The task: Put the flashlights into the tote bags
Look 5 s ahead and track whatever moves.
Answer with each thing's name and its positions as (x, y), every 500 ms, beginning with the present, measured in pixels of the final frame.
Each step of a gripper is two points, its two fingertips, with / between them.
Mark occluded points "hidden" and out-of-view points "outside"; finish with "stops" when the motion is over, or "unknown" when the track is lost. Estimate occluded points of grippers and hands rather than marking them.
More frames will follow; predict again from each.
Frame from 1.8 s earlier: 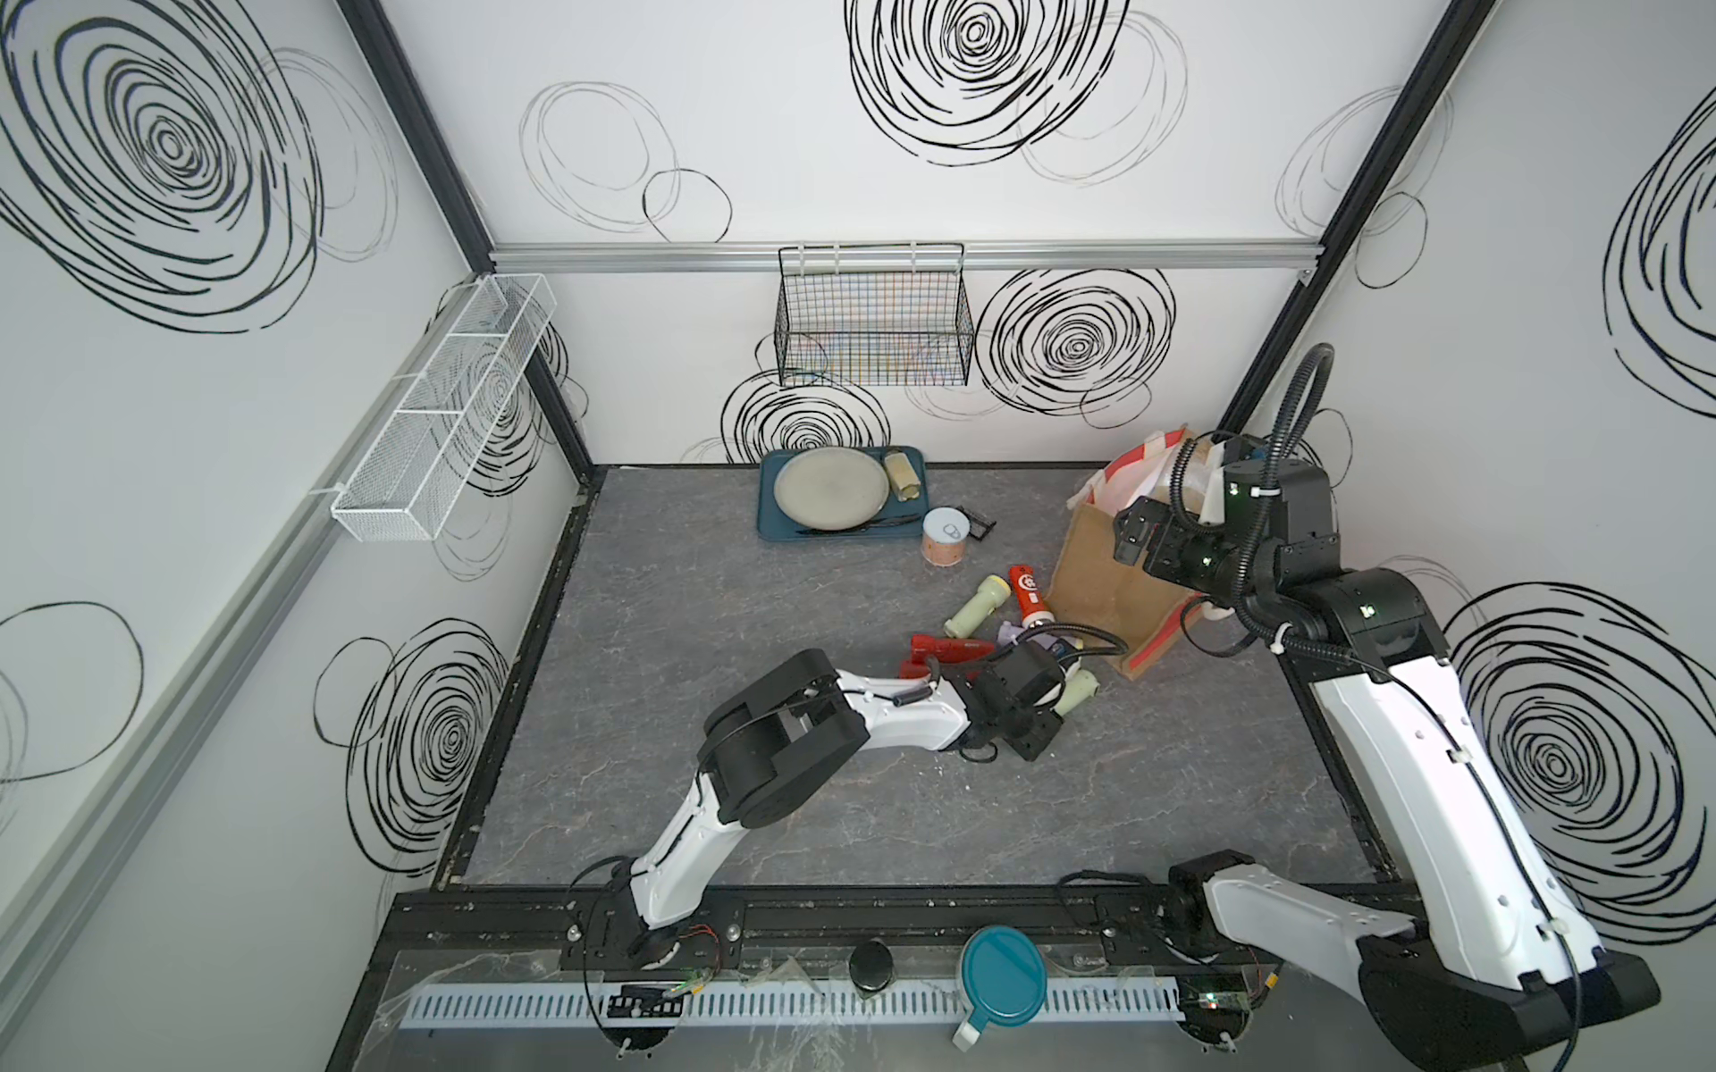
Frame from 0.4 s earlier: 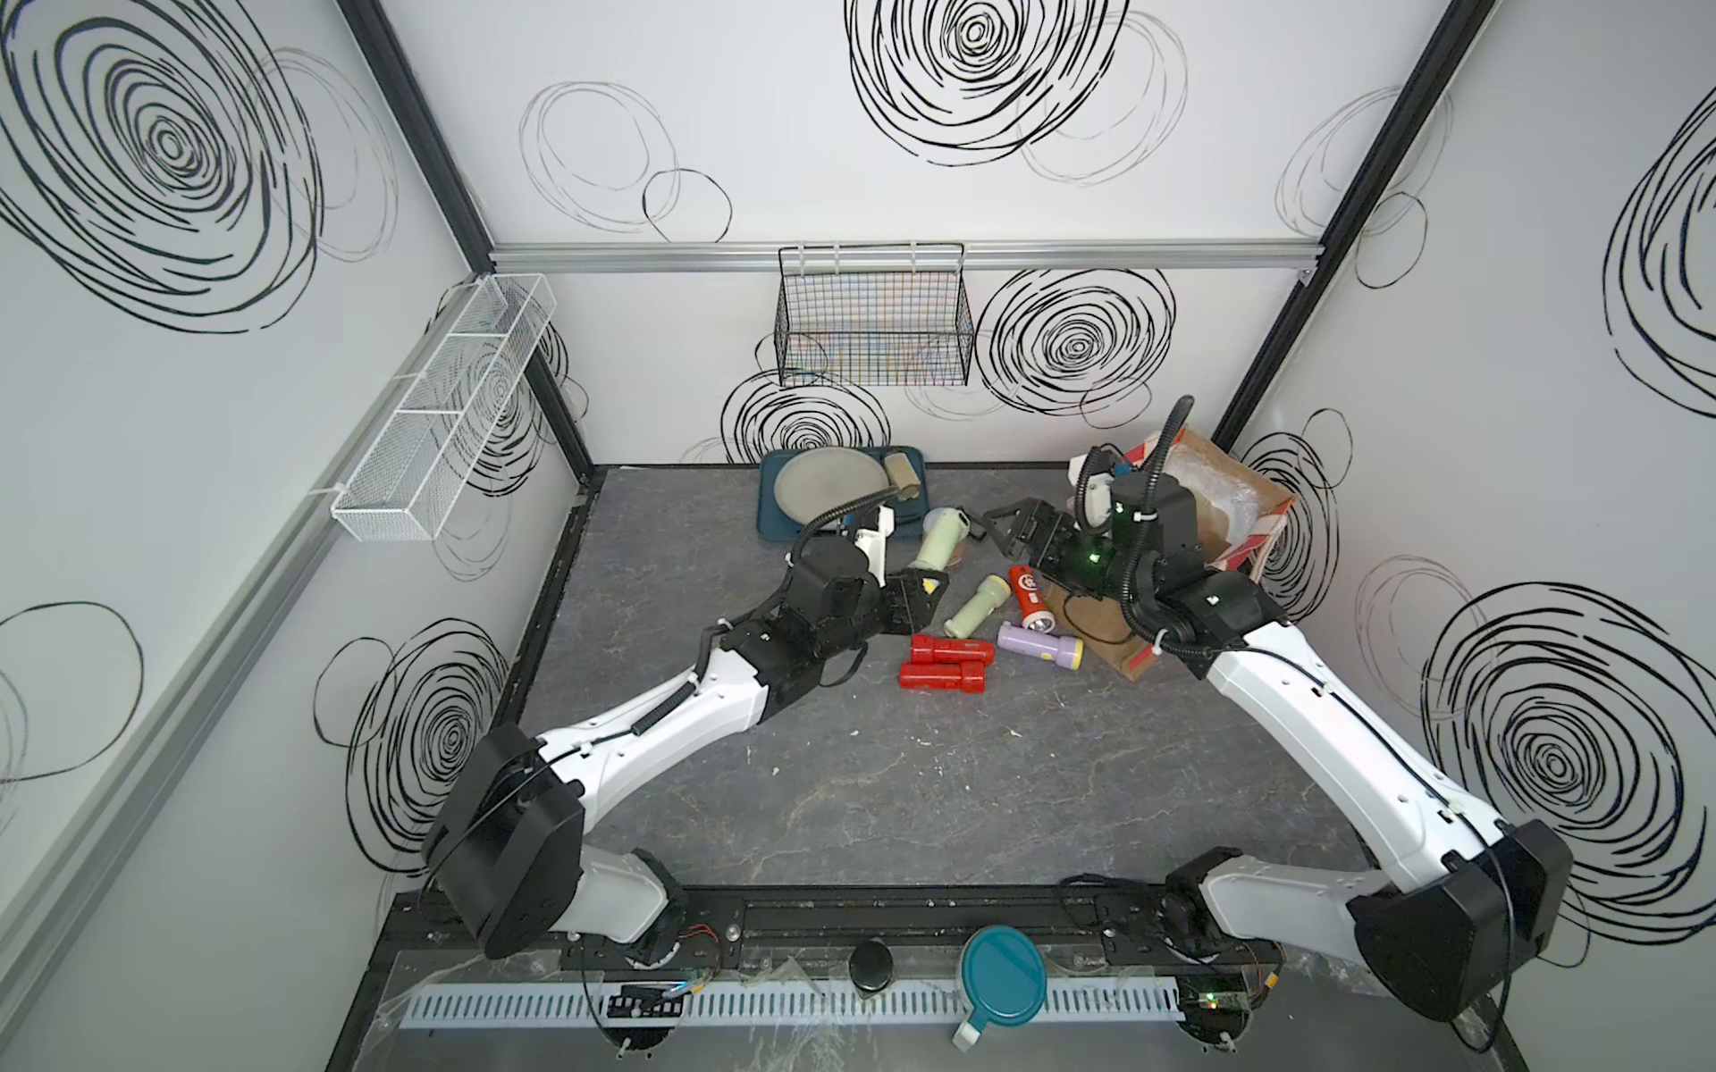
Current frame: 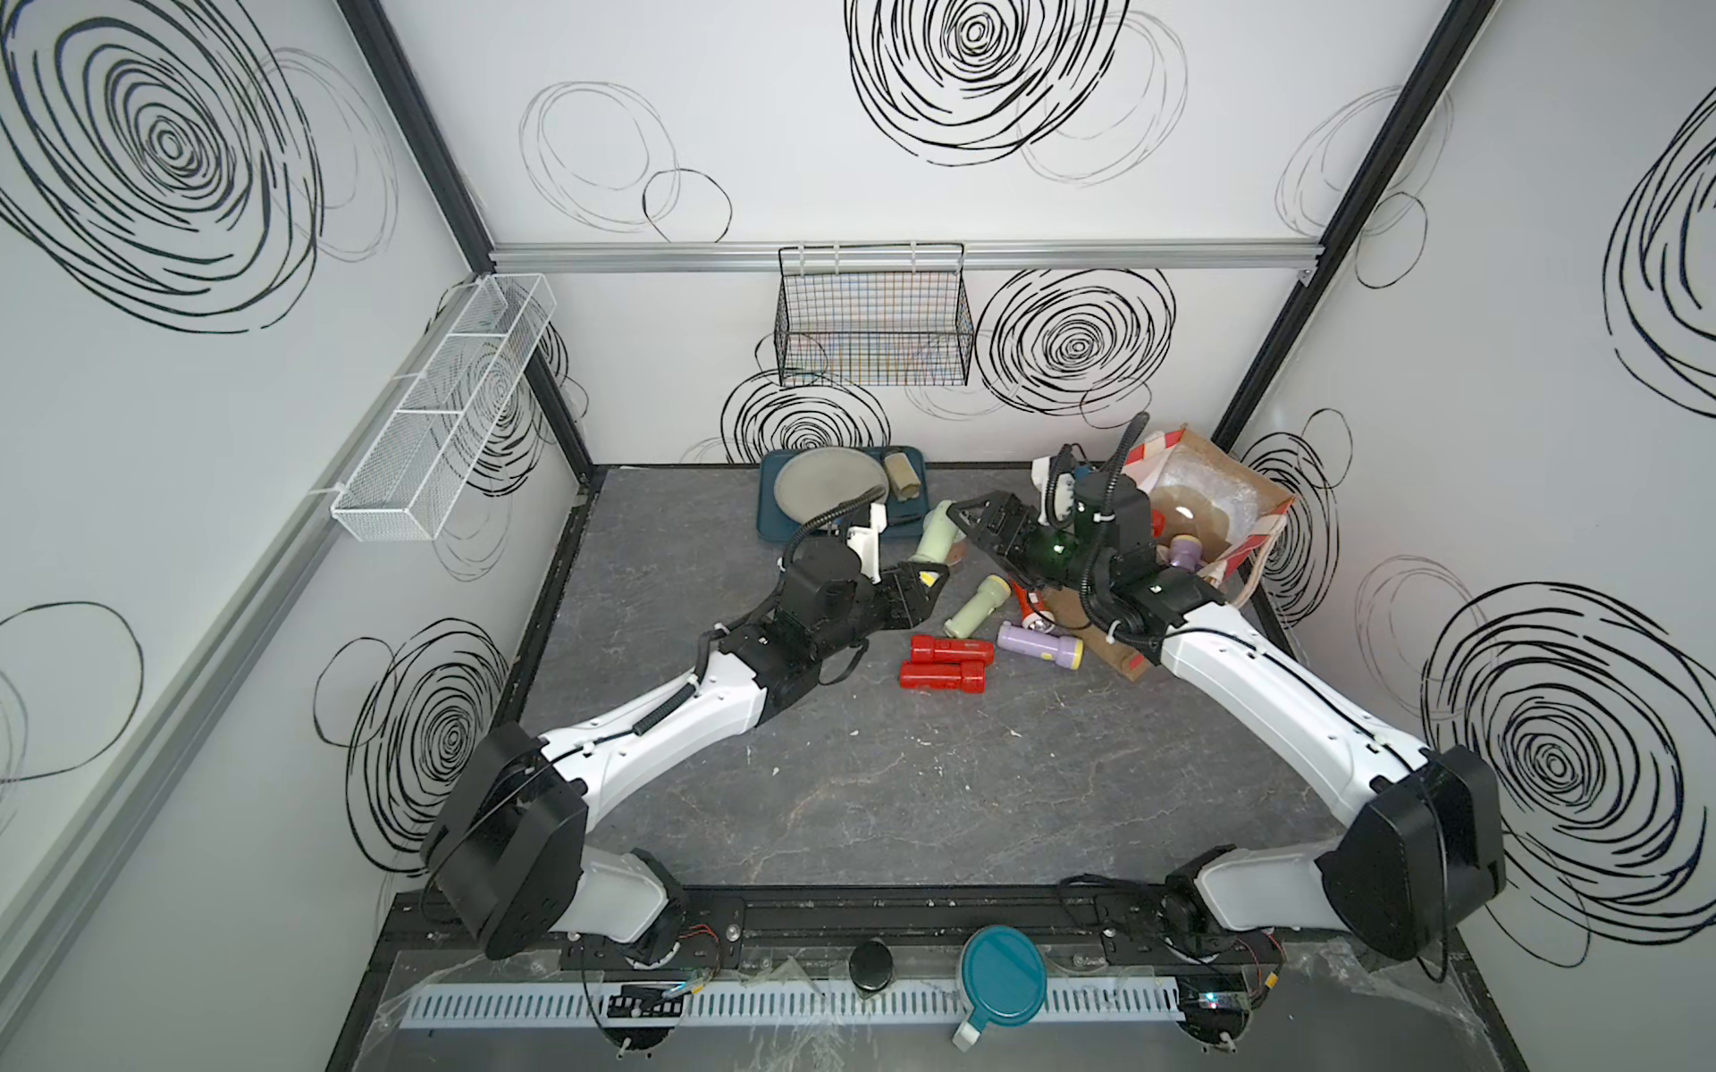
pale green flashlight: (933, 544) (930, 549) (928, 552) (928, 552) (981, 539) (1118, 482) (1155, 492) (1166, 509) hidden hidden hidden
robot's left gripper: (920, 575)/(946, 571) (918, 580)/(944, 576) (917, 581)/(943, 578) (917, 585)/(943, 582) (903, 584)/(955, 583) (916, 598)/(977, 607) (928, 614)/(991, 627) (927, 615)/(990, 628) (921, 619)/(984, 633) (910, 624)/(975, 643) (911, 647)/(962, 682)
robot's right gripper: (948, 511)/(980, 543) (919, 522)/(943, 550) (911, 533)/(930, 556) (911, 538)/(923, 552) (964, 522)/(980, 534) (1104, 459)/(1122, 474) (1174, 459)/(1191, 478) (1160, 487)/(1178, 504) (1150, 502)/(1167, 519) (1151, 474)/(1193, 508) (1125, 428)/(1188, 460)

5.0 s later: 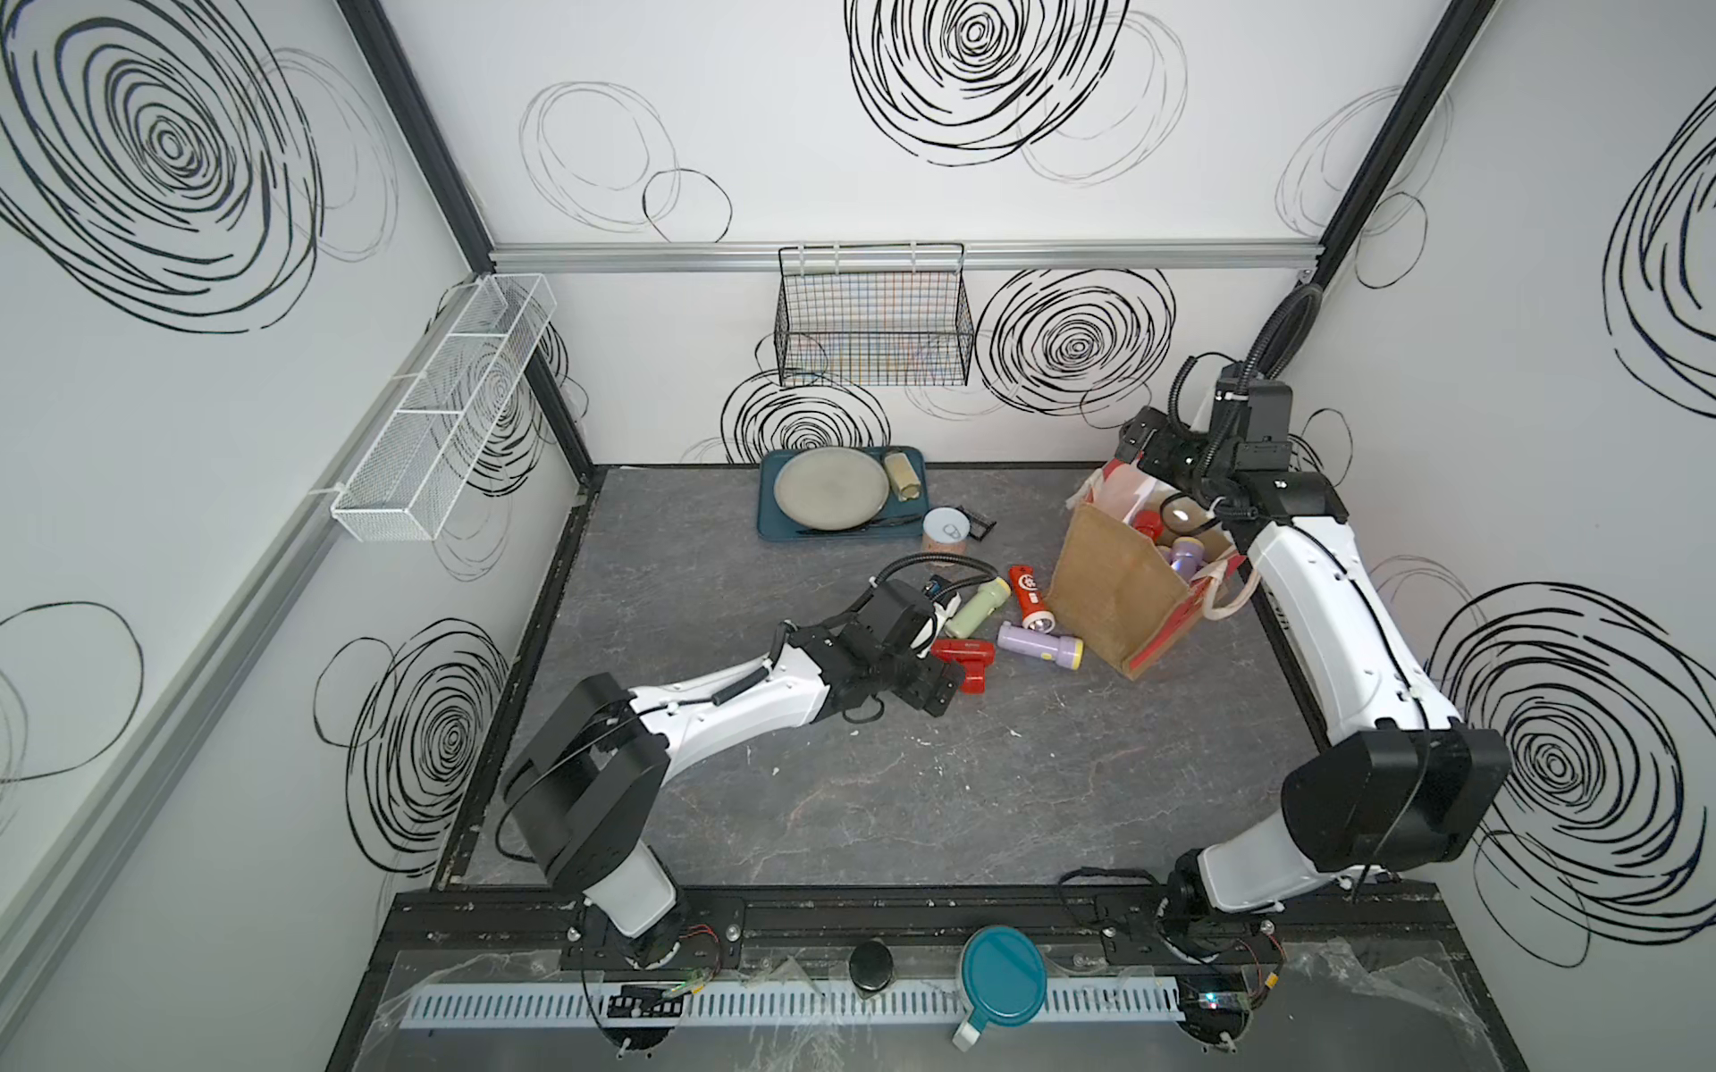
red flashlight: (944, 678) (944, 678) (944, 678) (952, 689) (958, 704) (947, 676) (925, 619) (930, 582) stops
robot's left gripper: (911, 647)/(962, 682) (913, 659)/(953, 702) (914, 663)/(950, 704) (928, 694)/(953, 726) (937, 714)/(953, 735) (932, 725)/(950, 744) (914, 642)/(936, 649) (926, 605)/(947, 607) stops
robot's right gripper: (1125, 428)/(1188, 460) (1074, 470)/(1146, 490) (1049, 511)/(1123, 529) (1055, 530)/(1128, 550) (1059, 539)/(1132, 559) (1063, 558)/(1133, 581) (1026, 564)/(1077, 585) (964, 553)/(996, 569) (927, 554)/(956, 569) (919, 555)/(941, 565) (916, 554)/(931, 561)

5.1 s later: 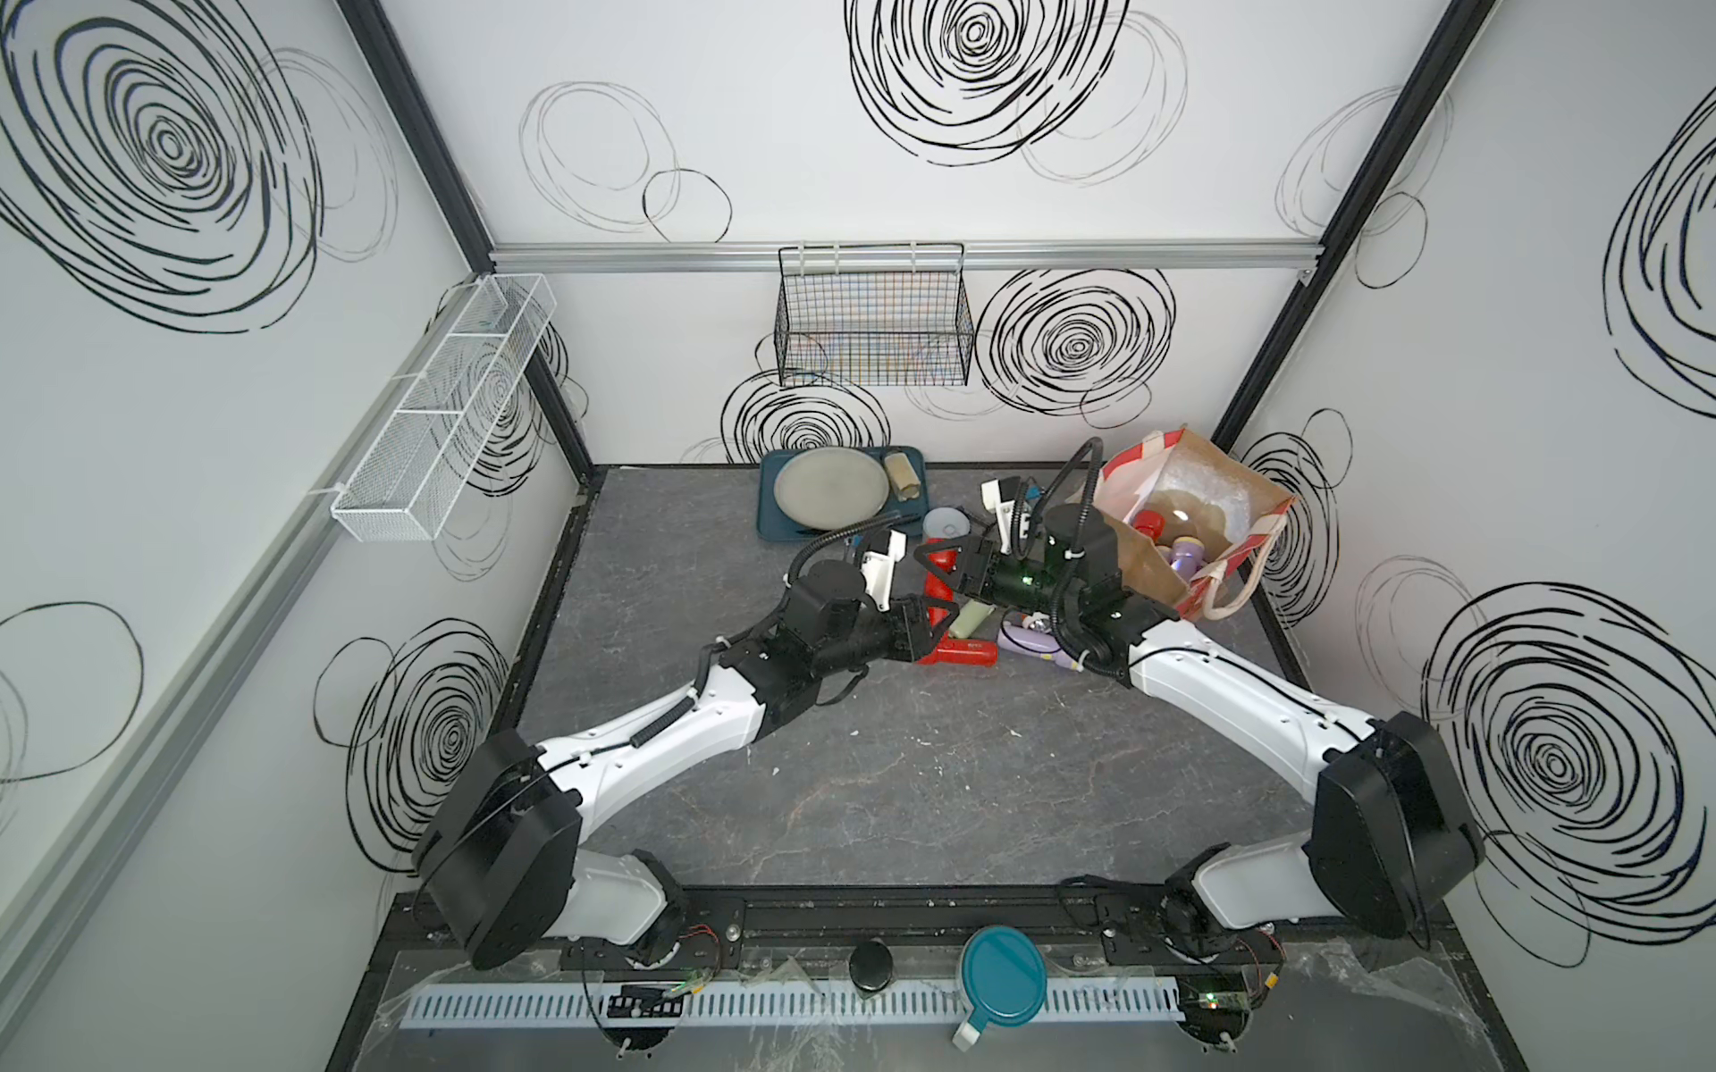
red flashlight: (938, 592) (963, 577) (1067, 528) (1174, 501) (1188, 512) (1182, 531) (1167, 533) (1157, 533) hidden hidden hidden
robot's left gripper: (937, 611)/(958, 612) (924, 606)/(969, 611) (924, 622)/(984, 641) (956, 641)/(1018, 674) (965, 643)/(1027, 680) (947, 631)/(1008, 666) (937, 637)/(994, 674) (924, 636)/(976, 673) (925, 633)/(967, 668) (932, 641)/(967, 676) (927, 674)/(951, 701)
robot's right gripper: (916, 554)/(930, 561) (939, 544)/(957, 551) (1066, 476)/(1086, 490) (1184, 458)/(1202, 479) (1193, 475)/(1211, 498) (1180, 501)/(1201, 520) (1165, 497)/(1202, 524) (1152, 443)/(1211, 477) (1084, 448)/(1153, 471) (1068, 445)/(1141, 467) (1067, 450)/(1139, 473)

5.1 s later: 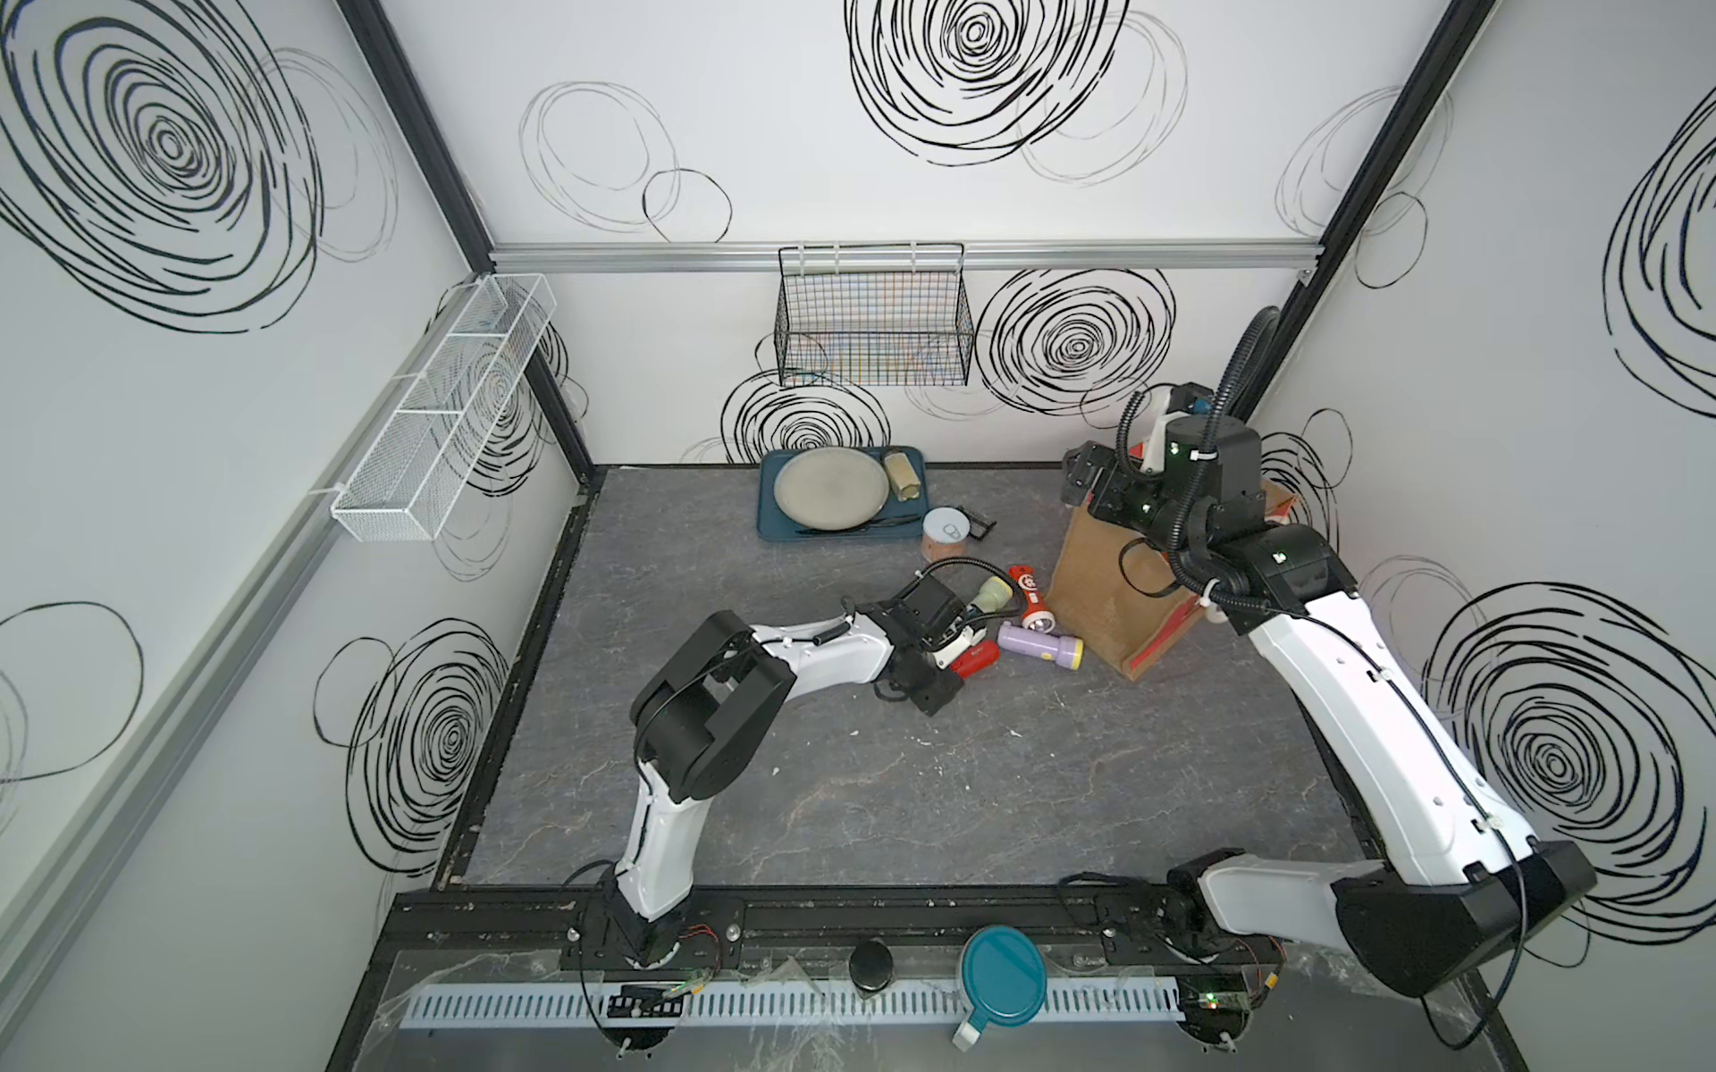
red flashlight: (963, 665) (951, 650) (939, 631) (935, 597) (938, 576) (940, 572) (941, 570) (950, 565) (1005, 529) (1109, 476) (1167, 492)
robot's left gripper: (929, 675)/(952, 701) (932, 686)/(952, 707) (916, 657)/(941, 667) (925, 616)/(947, 620) (930, 611)/(951, 613) (931, 610)/(952, 611) (934, 606)/(954, 607) (933, 606)/(953, 608) (911, 599)/(960, 609) (908, 612)/(965, 624) (920, 626)/(980, 644)
robot's right gripper: (1067, 458)/(1139, 481) (1061, 502)/(1127, 531) (1010, 563)/(1073, 589) (960, 553)/(1004, 571) (949, 556)/(980, 567) (924, 549)/(949, 564) (924, 548)/(942, 560) (925, 547)/(934, 554) (988, 511)/(1004, 519) (1114, 432)/(1135, 446) (1178, 451)/(1200, 467)

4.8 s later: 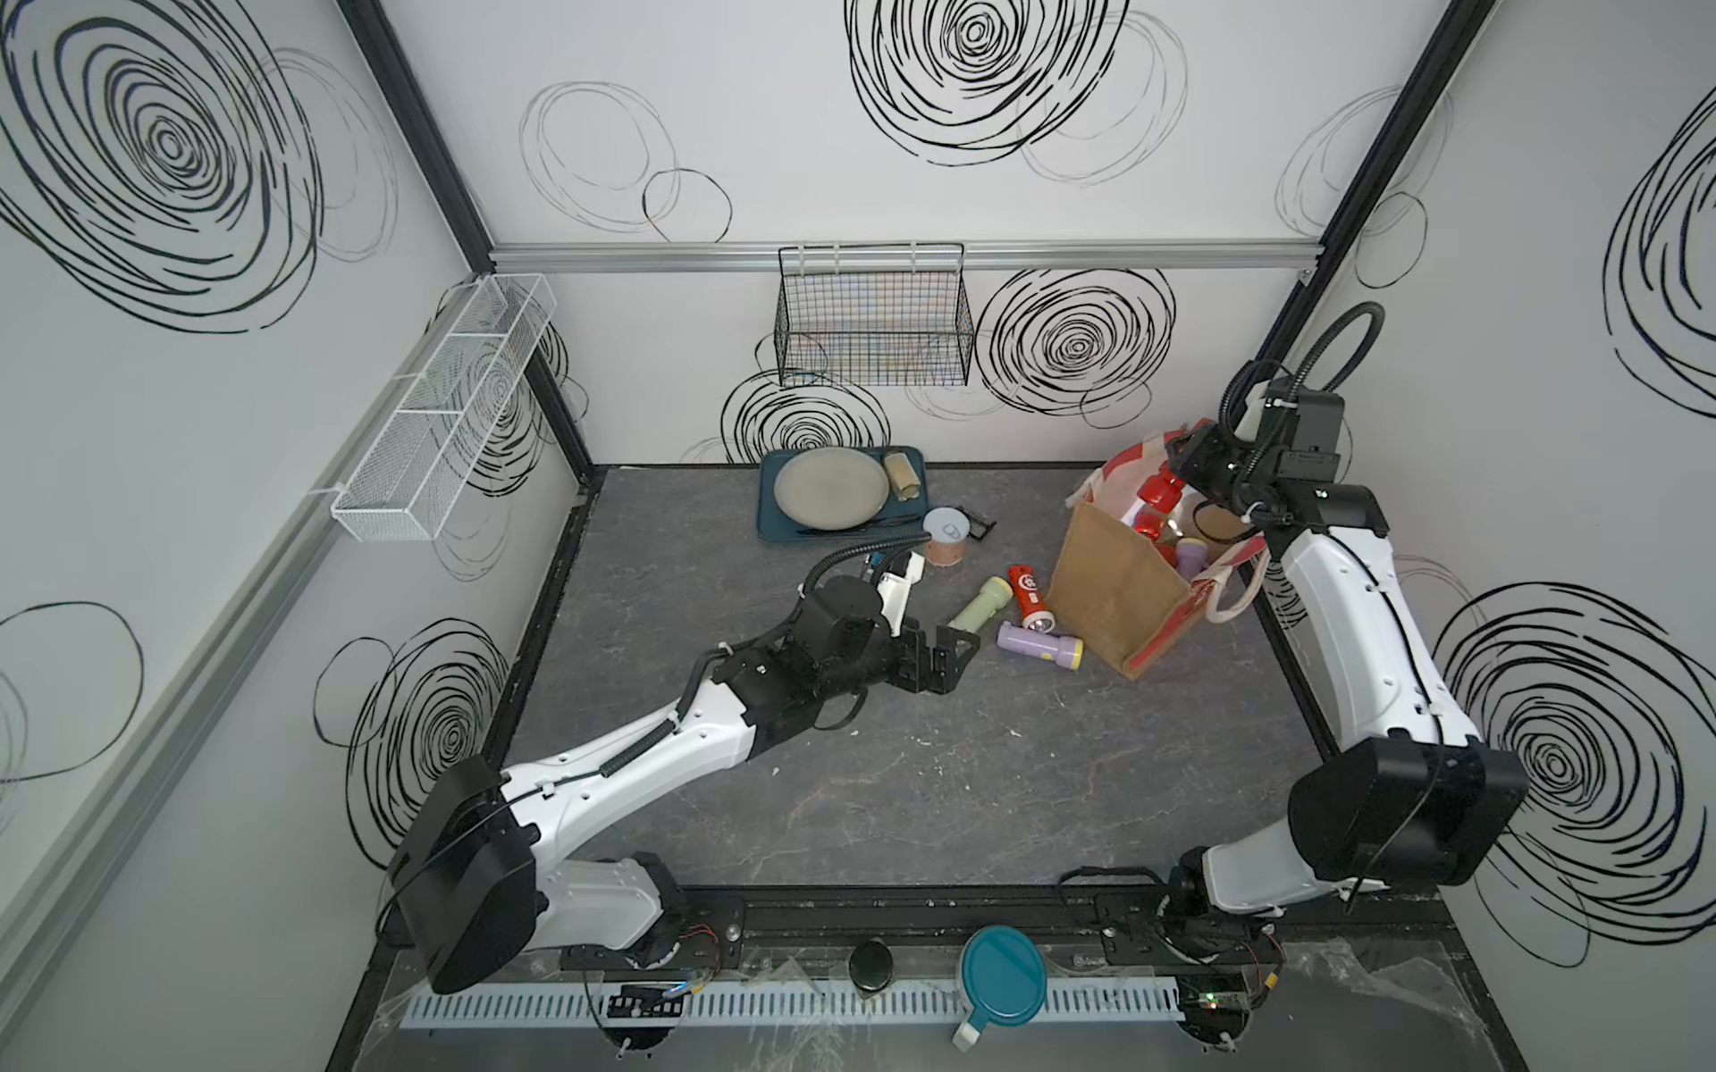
red flashlight: (1166, 485) (1169, 507) (1162, 525) (1161, 533) (1158, 533) hidden hidden hidden (1158, 533) hidden hidden
pale green flashlight: (979, 606) (979, 606) (979, 606) (979, 606) (979, 606) (979, 606) (979, 606) (977, 608) (970, 616) (961, 594) (958, 574)
robot's left gripper: (917, 626)/(977, 642) (920, 631)/(981, 651) (915, 635)/(970, 651) (918, 624)/(968, 637) (937, 612)/(982, 625) (942, 610)/(980, 622) (946, 620)/(981, 633) (952, 619)/(980, 629) (956, 634)/(977, 641) (947, 620)/(969, 624) (947, 604)/(967, 605)
robot's right gripper: (1171, 443)/(1192, 459) (1176, 466)/(1200, 480) (1154, 504)/(1177, 517) (1143, 516)/(1176, 534) (1139, 468)/(1207, 494) (1078, 475)/(1156, 491) (1083, 504)/(1162, 524) (1092, 509)/(1172, 530) (1110, 541)/(1190, 569) (1052, 590)/(1111, 620) (975, 558)/(1015, 589)

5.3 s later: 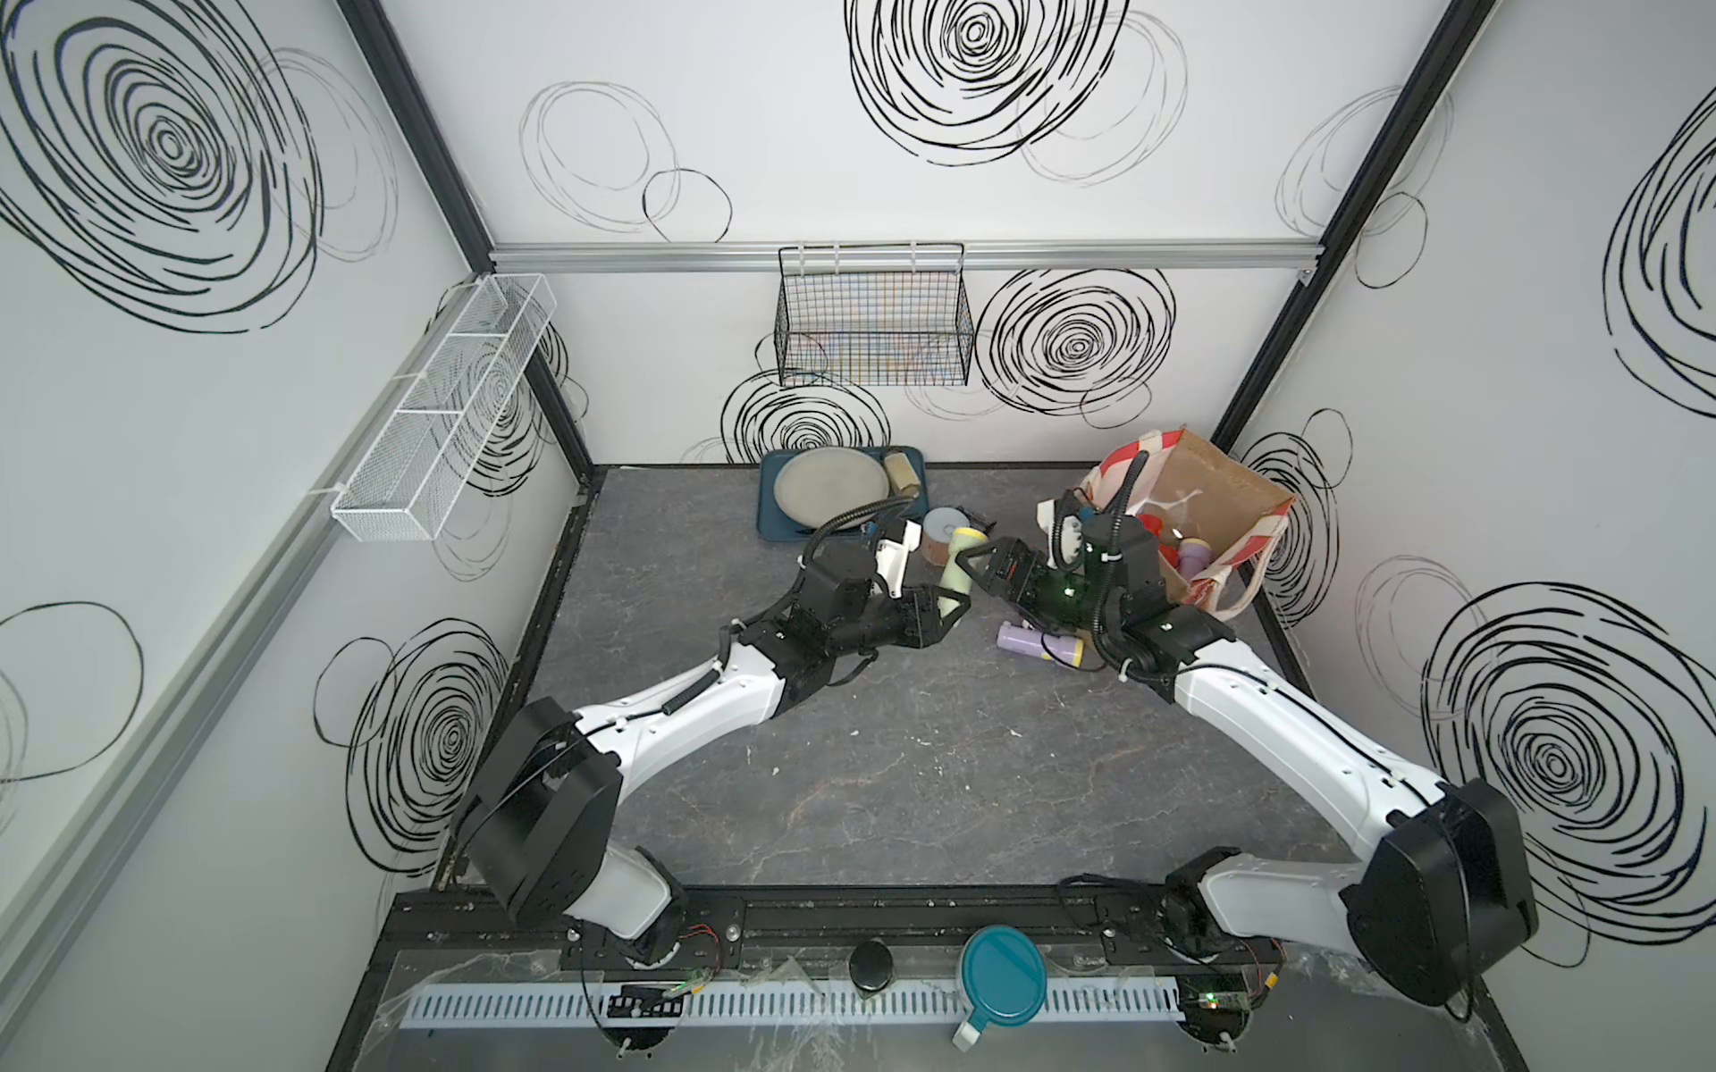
pale green flashlight: (960, 574) (961, 575) (963, 577) (975, 570) (1038, 528) (1147, 503) (1210, 499) (1201, 521) (1190, 533) hidden hidden
robot's left gripper: (949, 602)/(968, 603) (954, 606)/(974, 608) (954, 609)/(974, 611) (953, 611)/(981, 616) (941, 620)/(985, 633) (946, 635)/(995, 655) (948, 639)/(997, 659) (948, 636)/(997, 657) (950, 631)/(1004, 651) (968, 629)/(1022, 641) (996, 623)/(1050, 626)
robot's right gripper: (956, 559)/(994, 588) (936, 567)/(964, 591) (937, 572)/(952, 586) (942, 569)/(957, 579) (1015, 513)/(1032, 524) (1150, 464)/(1168, 480) (1206, 480)/(1223, 499) (1192, 501)/(1211, 518) (1184, 496)/(1217, 522) (1168, 450)/(1225, 485) (1133, 464)/(1205, 494)

